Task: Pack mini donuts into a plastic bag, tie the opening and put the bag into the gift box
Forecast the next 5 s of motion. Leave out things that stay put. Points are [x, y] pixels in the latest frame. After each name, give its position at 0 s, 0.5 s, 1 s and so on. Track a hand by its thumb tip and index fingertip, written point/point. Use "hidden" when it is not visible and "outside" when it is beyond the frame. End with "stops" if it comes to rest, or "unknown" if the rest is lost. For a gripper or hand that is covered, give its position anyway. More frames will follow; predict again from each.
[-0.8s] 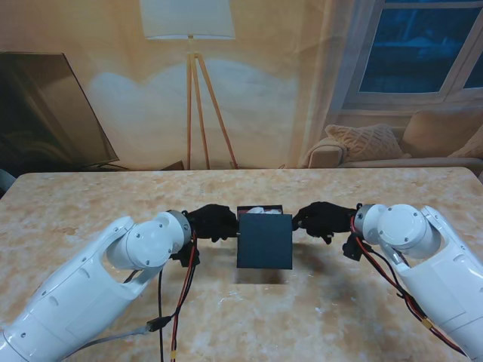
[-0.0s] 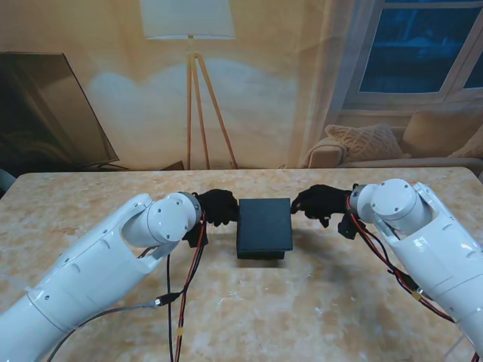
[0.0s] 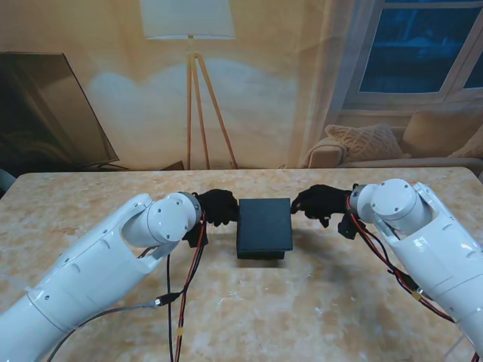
left hand: [238, 219]/[240, 211] [237, 216]/[241, 211] [237, 213]/[241, 211] [236, 211]/[242, 210] [236, 211]/[242, 210] [235, 212]/[241, 211] [235, 211]/[241, 210] stops

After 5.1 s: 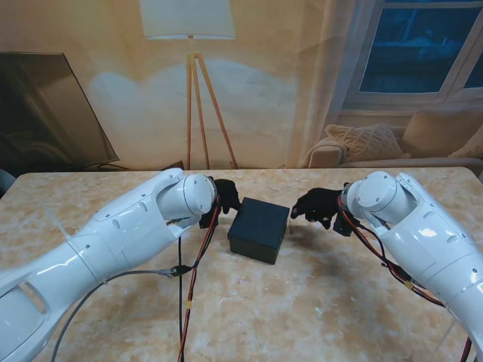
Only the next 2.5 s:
left hand: [232, 207]/[240, 207] [233, 207]/[240, 206] [235, 209]/[241, 208] [237, 206]/[242, 205] [230, 208]/[234, 203] [213, 224]/[217, 216]

